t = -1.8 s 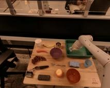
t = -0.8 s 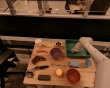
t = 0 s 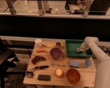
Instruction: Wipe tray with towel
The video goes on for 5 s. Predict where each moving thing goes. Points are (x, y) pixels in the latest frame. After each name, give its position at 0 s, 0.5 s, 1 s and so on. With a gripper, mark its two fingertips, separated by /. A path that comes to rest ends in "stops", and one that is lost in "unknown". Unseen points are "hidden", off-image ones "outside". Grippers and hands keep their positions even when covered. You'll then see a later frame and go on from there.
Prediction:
small pale blue towel: (78, 50) (79, 50) (79, 50) (78, 48) (74, 47) (71, 47) (72, 50) (75, 53) (77, 52) (80, 51) (80, 51)
robot's right gripper: (80, 49)/(80, 49) (83, 49)/(83, 49) (81, 49)/(81, 48) (80, 47)/(80, 47) (75, 46)/(75, 46) (72, 46)/(72, 45) (74, 49)/(74, 48) (76, 52)/(76, 52) (79, 51)/(79, 50) (82, 50)/(82, 49) (84, 50)/(84, 49)

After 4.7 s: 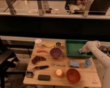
small pale blue towel: (80, 51) (80, 50) (79, 49) (77, 47) (74, 48) (73, 48) stops
robot's right gripper: (83, 50)/(83, 49) (84, 50)/(84, 49) (81, 48)/(81, 47) (79, 46)/(79, 45) (76, 47)/(76, 47) (75, 47)/(75, 47) stops

